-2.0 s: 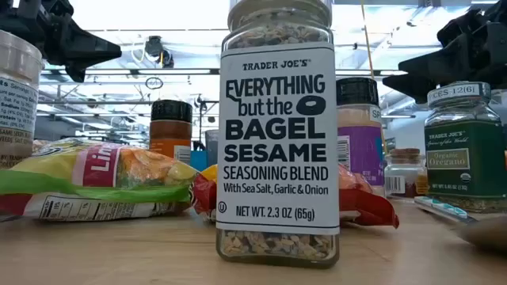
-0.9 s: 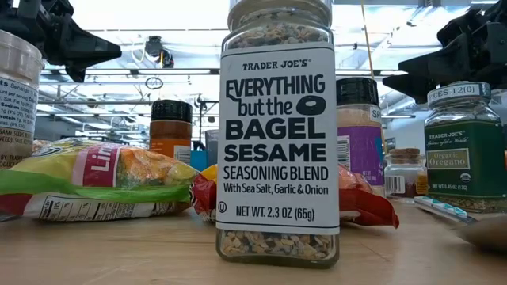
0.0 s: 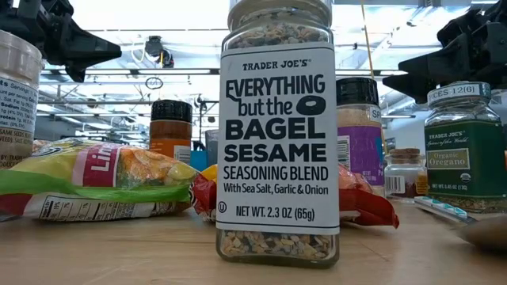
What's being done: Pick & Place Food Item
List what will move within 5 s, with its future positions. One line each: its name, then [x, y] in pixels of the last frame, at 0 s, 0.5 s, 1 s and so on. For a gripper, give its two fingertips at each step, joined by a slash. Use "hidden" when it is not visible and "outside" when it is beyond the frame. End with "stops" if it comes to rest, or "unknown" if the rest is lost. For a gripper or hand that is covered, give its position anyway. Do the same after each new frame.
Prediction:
yellow ramen packet with red stripe: [41, 164] [41, 164] [41, 164] [41, 164] [41, 164] [41, 164] [41, 165] [41, 165] [44, 163] [75, 133] [143, 66]
robot's left gripper: [122, 53]/[121, 50] [122, 53]/[121, 50] [123, 46]/[122, 41] [116, 52]/[112, 36] [140, 71]/[134, 55] [48, 120]/[57, 112] [28, 150]/[31, 143] [23, 161]/[23, 159] [28, 160]/[28, 160] [82, 101]/[82, 101] [138, 36]/[138, 36]

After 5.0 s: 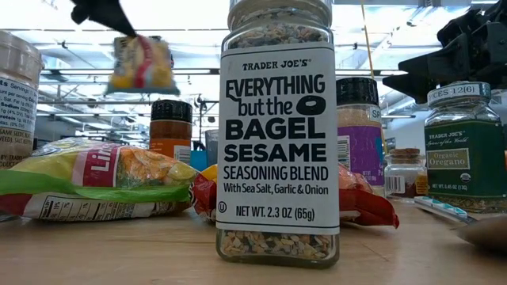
yellow ramen packet with red stripe: [143, 66] [166, 81] hidden hidden hidden hidden hidden hidden hidden hidden hidden
yellow Maruchan ramen packet: hidden hidden hidden hidden hidden hidden hidden [127, 138] [151, 82] [184, 96] [172, 132]
robot's left gripper: [138, 36]/[138, 36] [162, 57]/[163, 57] [154, 91]/[155, 91] [171, 80]/[175, 69] [107, 145]/[118, 137] [100, 167]/[111, 165] [108, 166]/[112, 166] [121, 128]/[121, 128] [150, 51]/[151, 51] [182, 65]/[182, 64] [170, 105]/[171, 104]

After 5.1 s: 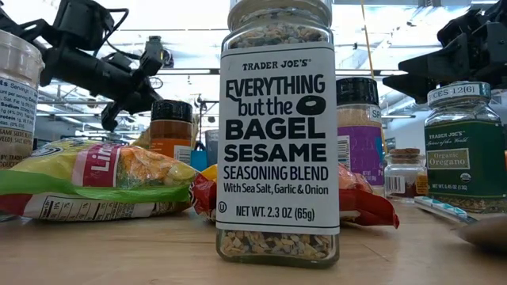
robot's left gripper: [170, 106]/[171, 105] [167, 118]/[167, 118] [152, 137]/[152, 137] [151, 128]/[162, 120] [159, 84]/[170, 68] [179, 40]/[186, 24] [186, 63]/[195, 52] [190, 73]/[199, 65] stops
robot's right gripper: [402, 81]/[389, 90] [402, 81]/[389, 90] [402, 81]/[389, 90] [402, 81]/[389, 90] [402, 81]/[389, 90] [400, 75]/[387, 85] [397, 25]/[387, 49] [399, 48]/[405, 80] [470, 100]/[501, 110] [456, 123]/[485, 129] [433, 124]/[448, 135]

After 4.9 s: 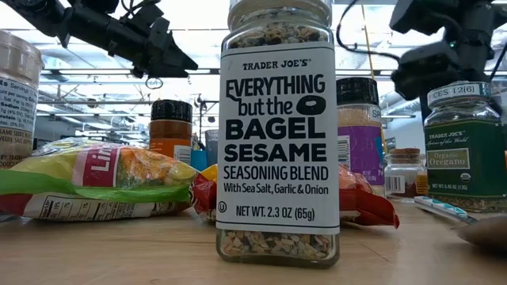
orange ramen packet: hidden hidden hidden [418, 142] [352, 104] hidden hidden hidden hidden hidden hidden
robot's left gripper: [189, 75]/[198, 68] [189, 75]/[198, 67] [189, 75]/[198, 68] [189, 75]/[198, 67] [196, 58]/[204, 45] [239, 46]/[246, 28] [269, 59]/[276, 37] [272, 64]/[280, 41] [278, 61]/[285, 38] [281, 58]/[285, 47] [277, 38]/[277, 38]
robot's right gripper: [430, 122]/[448, 133] [445, 134]/[453, 139] [459, 145]/[462, 146] [411, 102]/[411, 102] [349, 64]/[349, 64] [309, 48]/[309, 48] [303, 53]/[303, 53] [301, 48]/[301, 48] stops

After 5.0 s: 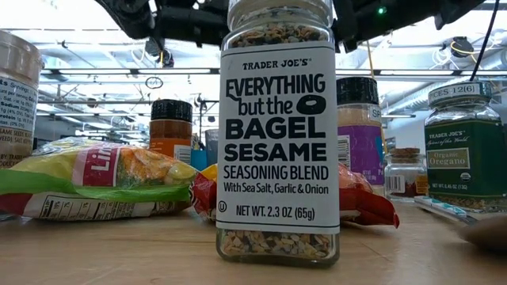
orange ramen packet: hidden [242, 95] [202, 135] [194, 139] [186, 142] [179, 146] stops
robot's left gripper: [277, 38]/[277, 38] [239, 64]/[239, 64] [208, 110]/[208, 110] [187, 135]/[187, 135] [182, 133]/[184, 133] [174, 108]/[188, 109] [190, 69]/[199, 56] [170, 66]/[150, 33] [117, 119]/[99, 93] [123, 162]/[104, 136] [119, 186]/[101, 164]
robot's right gripper: [302, 44]/[303, 44] [309, 30]/[311, 33] [309, 34]/[311, 37] [310, 36]/[311, 38] [310, 36]/[311, 38] [309, 33]/[311, 36] [309, 30]/[310, 35] [312, 18]/[312, 26] [314, 14]/[314, 22] stops

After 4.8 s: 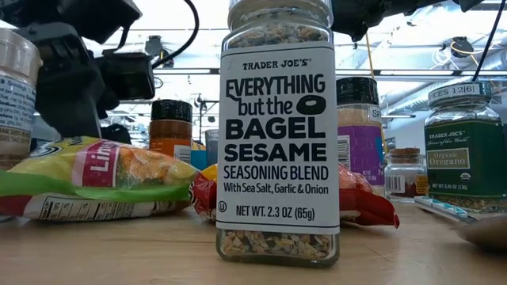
green-edged lime ramen packet: [94, 180] [95, 173] [108, 166] [121, 36] [193, 46] [227, 97] [228, 132] [227, 143] [227, 147] stops
robot's left gripper: [120, 185]/[100, 160] [118, 180]/[111, 171] [115, 131]/[114, 130] [115, 22]/[114, 21] [187, 23]/[187, 22] [213, 77]/[213, 77] [217, 121]/[217, 121] [222, 134]/[222, 134] [216, 126]/[226, 127] [212, 72]/[224, 70] [223, 60]/[232, 56]

